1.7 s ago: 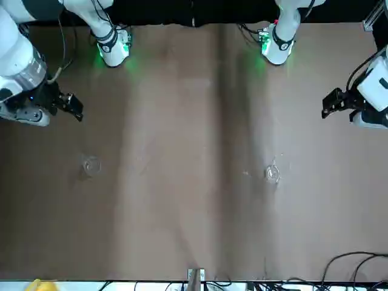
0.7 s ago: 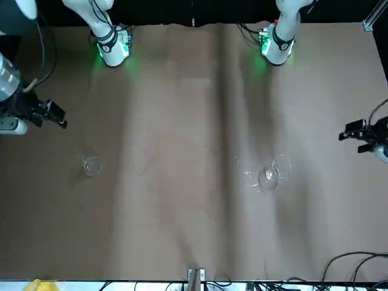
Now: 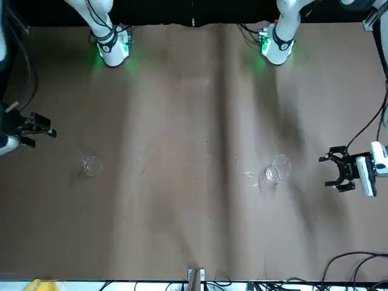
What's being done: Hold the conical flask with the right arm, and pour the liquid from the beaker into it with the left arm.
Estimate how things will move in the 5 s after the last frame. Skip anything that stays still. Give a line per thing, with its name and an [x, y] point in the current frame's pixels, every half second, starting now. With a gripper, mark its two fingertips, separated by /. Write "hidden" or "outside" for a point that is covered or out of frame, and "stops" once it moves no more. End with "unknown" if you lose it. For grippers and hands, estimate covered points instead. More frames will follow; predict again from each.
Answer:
clear glass beaker: [276, 170] [276, 170] [276, 170] [276, 170] [275, 172] [274, 173] [272, 172] [272, 173] [273, 177] [266, 175] [256, 171]
left gripper: [55, 135]/[35, 145] [50, 124]/[39, 147] [58, 128]/[52, 154] [67, 133]/[66, 160] [74, 138]/[73, 162] [80, 141]/[78, 161] [84, 143]/[82, 162] [86, 145]/[84, 161] [86, 150]/[84, 162] [85, 153]/[84, 164] [89, 156]/[88, 167]
right gripper: [319, 160]/[325, 184] [306, 163]/[311, 188] [293, 162]/[296, 185] [281, 160]/[283, 183] [279, 162]/[281, 185] [275, 162]/[276, 184] [272, 161]/[273, 184] [271, 161]/[272, 184] [273, 164]/[274, 187] [267, 163]/[266, 187] [258, 159]/[253, 184]

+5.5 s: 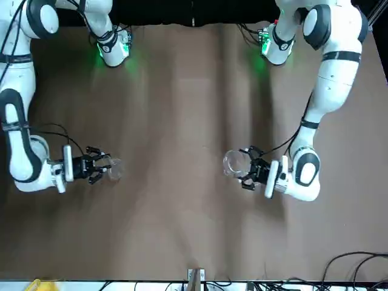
clear glass conical flask: [112, 168] [134, 175] [164, 177] [180, 172] [184, 168] stops
clear glass beaker: [236, 164] [213, 155] [202, 152] [198, 149] [196, 147] stops
left gripper: [110, 155]/[112, 167] [135, 161]/[136, 173] [169, 164]/[171, 176] [185, 160]/[186, 172] [189, 156]/[190, 167] stops
right gripper: [239, 150]/[236, 178] [219, 140]/[213, 167] [206, 136]/[204, 161] [201, 134]/[200, 158] [198, 133]/[199, 154] [198, 133]/[199, 153] [197, 133]/[199, 152] [197, 134]/[199, 151] stops

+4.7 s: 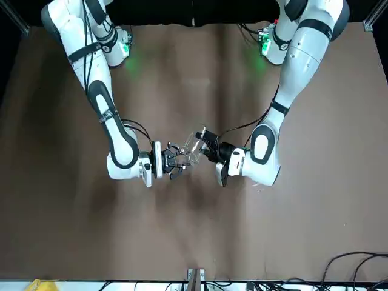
clear glass conical flask: [183, 167] [183, 167] [183, 167] [183, 167] [183, 166] [173, 166] [146, 165] [119, 165] [94, 162] [87, 160] [87, 160]
clear glass beaker: [193, 147] [193, 146] [193, 145] [193, 145] [193, 145] [201, 146] [226, 151] [250, 157] [269, 165] [269, 172] [269, 173]
left gripper: [189, 153]/[190, 164] [189, 153]/[190, 164] [189, 153]/[190, 164] [189, 153]/[190, 164] [189, 153]/[190, 164] [179, 154]/[180, 165] [149, 154]/[150, 166] [119, 155]/[119, 167] [91, 153]/[91, 164] [84, 150]/[84, 161] [83, 149]/[83, 160]
right gripper: [196, 135]/[200, 149] [195, 135]/[199, 147] [195, 135]/[199, 146] [195, 134]/[199, 146] [195, 132]/[198, 149] [204, 133]/[204, 154] [229, 139]/[225, 163] [255, 146]/[247, 171] [269, 153]/[263, 179] [268, 160]/[268, 184] [270, 163]/[271, 186]

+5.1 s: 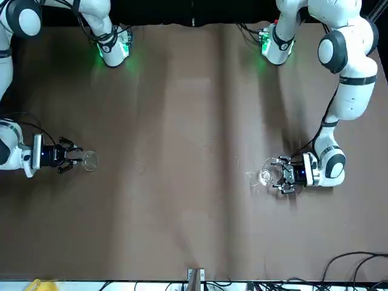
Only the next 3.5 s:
left gripper: [83, 149]/[82, 160] [77, 141]/[77, 163] [70, 135]/[70, 159] [64, 132]/[66, 156] [66, 138]/[63, 159] [69, 144]/[61, 162] [72, 142]/[57, 157] [74, 129]/[53, 141]
right gripper: [271, 163]/[272, 186] [286, 163]/[287, 187] [313, 156]/[315, 181] [326, 142]/[329, 168] [321, 134]/[322, 150] [315, 125]/[316, 133] [311, 124]/[311, 128] [319, 119]/[319, 124]

